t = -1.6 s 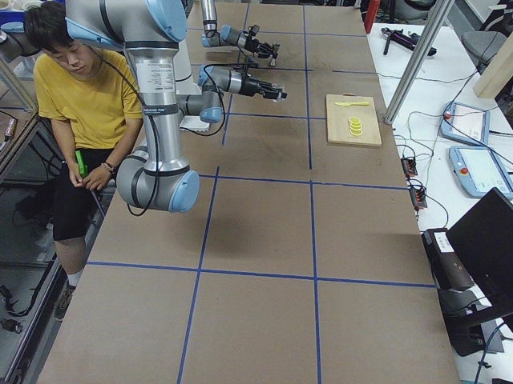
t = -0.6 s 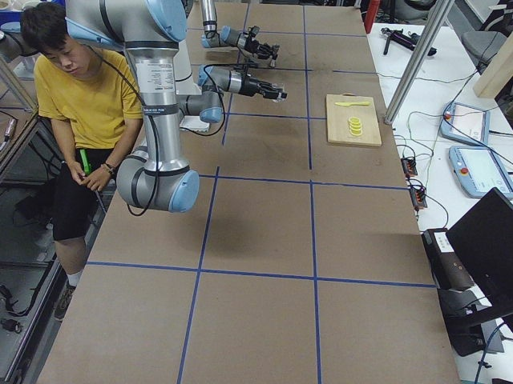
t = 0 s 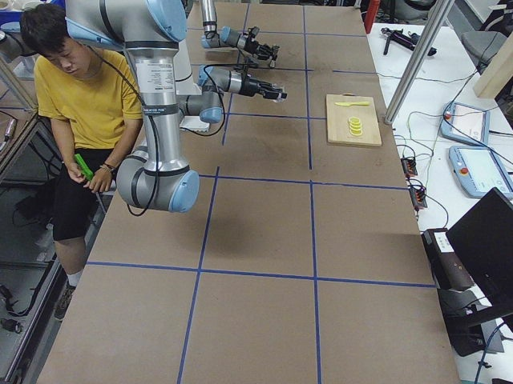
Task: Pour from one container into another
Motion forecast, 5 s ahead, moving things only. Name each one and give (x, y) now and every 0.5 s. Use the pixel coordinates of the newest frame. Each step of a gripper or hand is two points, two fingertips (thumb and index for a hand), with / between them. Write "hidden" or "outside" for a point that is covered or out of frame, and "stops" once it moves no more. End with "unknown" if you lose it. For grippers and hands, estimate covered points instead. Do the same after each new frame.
hand on the left: (83, 175)/(84, 181) (81, 172)/(82, 179) (80, 169)/(82, 176) (84, 163)/(88, 168) (87, 160)/(92, 165) (88, 164)/(93, 170) (90, 168)/(92, 174) (93, 170)/(90, 178) stops
robot's left gripper: (277, 58)/(276, 60) (277, 59)/(276, 61) (277, 59)/(275, 61) (277, 56)/(274, 62) (277, 51)/(273, 59) (278, 46)/(275, 53) (279, 36)/(275, 43) (286, 29)/(280, 35) (300, 21)/(292, 30) (311, 2)/(300, 13) outside/(303, 3)

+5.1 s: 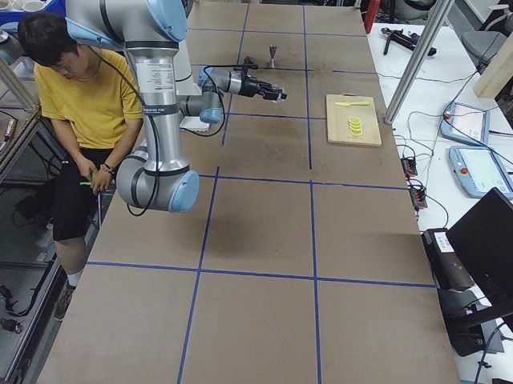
small clear glass cup: (278, 94) (278, 94) (278, 94) (277, 98) (274, 121) (271, 145) (267, 163) (265, 171) (264, 175) (263, 179) (263, 179)
hand on the left: (96, 172)/(91, 181) (96, 172)/(92, 180) (95, 172)/(92, 179) (93, 166)/(91, 172) (79, 128)/(79, 129) (65, 89)/(67, 85) (64, 85)/(66, 79) stops
robot's right gripper: (283, 93)/(286, 97) (283, 93)/(286, 98) (283, 93)/(286, 98) (282, 93)/(286, 97) (280, 112)/(283, 118) (278, 144)/(280, 151) (273, 162)/(276, 169) (271, 172)/(273, 180) (270, 175)/(271, 183) (269, 174)/(271, 182) (266, 169)/(269, 184)

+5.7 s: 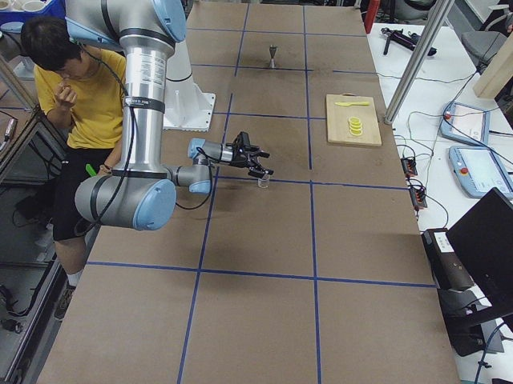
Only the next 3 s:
hand on the left: (63, 86)/(63, 81) (70, 97)/(74, 94) outside outside (93, 168)/(90, 174) stops
robot's right gripper: (270, 157)/(274, 172) (286, 160)/(291, 176) (300, 186)/(307, 204) (298, 215)/(305, 239) (283, 231)/(284, 258) (275, 238)/(275, 265) (274, 239)/(273, 267)

